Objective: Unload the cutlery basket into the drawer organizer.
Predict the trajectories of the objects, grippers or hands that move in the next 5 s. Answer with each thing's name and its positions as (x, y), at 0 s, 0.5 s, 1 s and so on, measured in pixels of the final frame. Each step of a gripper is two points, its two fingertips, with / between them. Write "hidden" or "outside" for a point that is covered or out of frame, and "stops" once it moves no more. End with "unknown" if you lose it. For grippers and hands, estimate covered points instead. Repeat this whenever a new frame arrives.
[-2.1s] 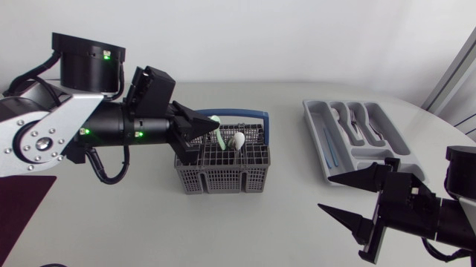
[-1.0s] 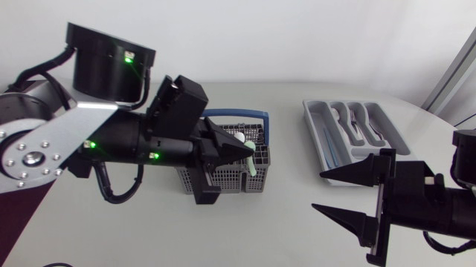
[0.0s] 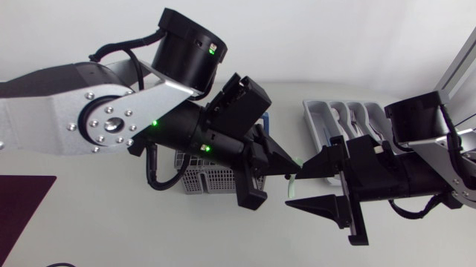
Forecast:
light green plastic spoon: (294, 178) (295, 183) (297, 187) (322, 180) (363, 168) (388, 163) (391, 173) (384, 174) (378, 175) (378, 175) hidden
robot's left gripper: (296, 177)/(298, 181) (295, 179)/(296, 183) (295, 175)/(297, 178) (260, 108)/(262, 110) (238, 121)/(240, 123) (233, 125)/(236, 127) (225, 137)/(227, 139) (213, 128)/(235, 152) (216, 129)/(233, 159) (218, 132)/(230, 166) (216, 136)/(227, 169)
robot's right gripper: (284, 206)/(284, 179) (287, 196)/(287, 187) (290, 193)/(290, 192) (318, 181)/(318, 181) (359, 173)/(359, 173) (388, 166)/(388, 166) (385, 172)/(385, 172) (383, 179)/(388, 159) (377, 180)/(389, 154) (339, 182)/(354, 155) (292, 176)/(307, 149)

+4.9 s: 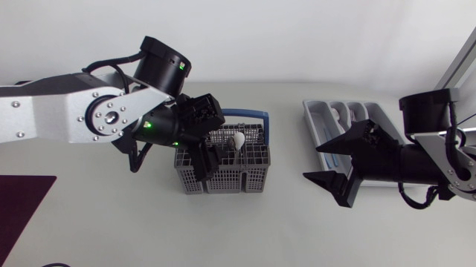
small metal spoon: (232, 148) (232, 148) (232, 148) (232, 148) (232, 148) hidden hidden hidden (232, 143) (235, 136) (236, 129)
robot's left gripper: (218, 133)/(228, 167) (215, 141)/(225, 174) (213, 145)/(223, 178) (207, 146)/(217, 179) (206, 145)/(216, 177) (203, 144)/(214, 177) stops
robot's right gripper: (302, 178)/(317, 151) (256, 162)/(272, 143) (232, 166)/(250, 154) (229, 151)/(242, 144) (229, 146)/(239, 141) (227, 147)/(234, 143) (228, 147)/(232, 145) (226, 144)/(227, 144) (228, 137)/(228, 137) (230, 130)/(230, 130) (231, 127)/(231, 127)

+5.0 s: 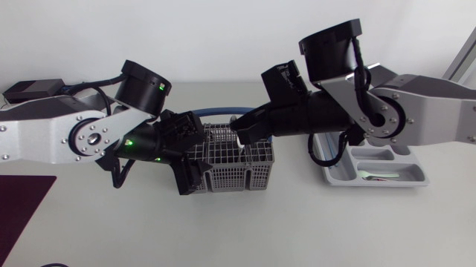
small metal spoon: (236, 129) (233, 126) (280, 124) (356, 151) (384, 164) (387, 170) hidden hidden hidden hidden hidden
robot's left gripper: (202, 146)/(212, 179) (201, 155)/(210, 188) (204, 155)/(214, 188) (205, 156)/(217, 188) (206, 158)/(218, 190) (206, 158)/(218, 190) (206, 158)/(218, 190) (217, 160)/(235, 184) (228, 152)/(251, 170) (235, 136)/(258, 148) (236, 138)/(254, 146)
robot's right gripper: (231, 127)/(231, 127) (227, 125)/(227, 125) (279, 124)/(279, 124) (355, 155)/(355, 155) (377, 166)/(377, 166) (377, 171)/(377, 171) (357, 159)/(372, 145) (329, 167)/(346, 151) (303, 171)/(318, 154) (282, 176)/(295, 158) (277, 182)/(289, 165)

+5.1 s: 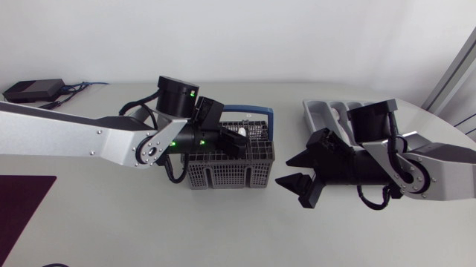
white plastic spoon: (242, 142) (242, 142) (243, 142) (242, 139) (242, 130) (242, 125) (248, 148) (254, 177) (260, 192) (263, 197) (270, 200)
robot's left gripper: (236, 140)/(252, 147) (240, 140)/(248, 144) (245, 143)/(248, 145) (244, 139)/(247, 140) (243, 126)/(247, 128) (242, 114)/(245, 116) (249, 146)/(250, 148) (255, 180)/(256, 182) (261, 195)/(262, 198) (263, 199)/(264, 202) (269, 182)/(270, 185)
robot's right gripper: (275, 183)/(287, 165) (270, 186)/(281, 168) (268, 186)/(280, 168) (268, 187)/(279, 168) (266, 188)/(277, 169) (267, 184)/(278, 163) (271, 180)/(281, 151) (263, 208)/(265, 171) (258, 216)/(256, 192) (258, 208)/(258, 205) (262, 214)/(262, 214)

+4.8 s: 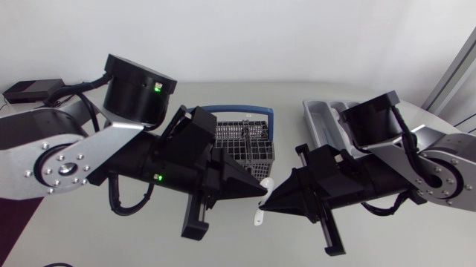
white plastic spoon: (264, 200) (288, 196) (347, 181) (392, 168) (393, 175) (386, 175) (380, 175) stops
robot's left gripper: (264, 199)/(265, 202) (256, 143)/(257, 145) (228, 136)/(230, 137) (210, 145)/(212, 146) (191, 140)/(218, 159) (183, 136)/(211, 155) (166, 144)/(194, 162) (169, 154)/(196, 170) (171, 157)/(196, 174) (162, 146)/(188, 163) (144, 142)/(174, 162)
robot's right gripper: (259, 210)/(258, 209) (284, 198)/(284, 198) (344, 189)/(344, 189) (389, 170)/(389, 170) (389, 176)/(389, 175) (384, 181)/(395, 158) (330, 175)/(347, 144) (278, 163)/(296, 141) (270, 162)/(288, 140) (283, 156)/(304, 133) (292, 150)/(318, 124)

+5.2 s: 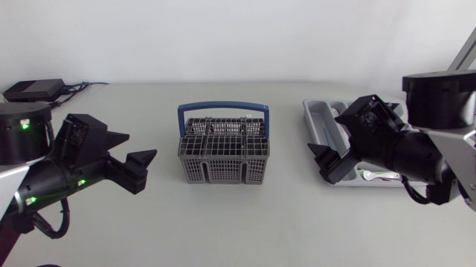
robot's left gripper: (131, 141)/(163, 161) (89, 140)/(129, 157) (74, 155)/(115, 167) (65, 167)/(105, 170) stops
robot's right gripper: (306, 148)/(335, 121) (354, 148)/(395, 125) (368, 159)/(414, 148) (373, 166)/(416, 165) stops

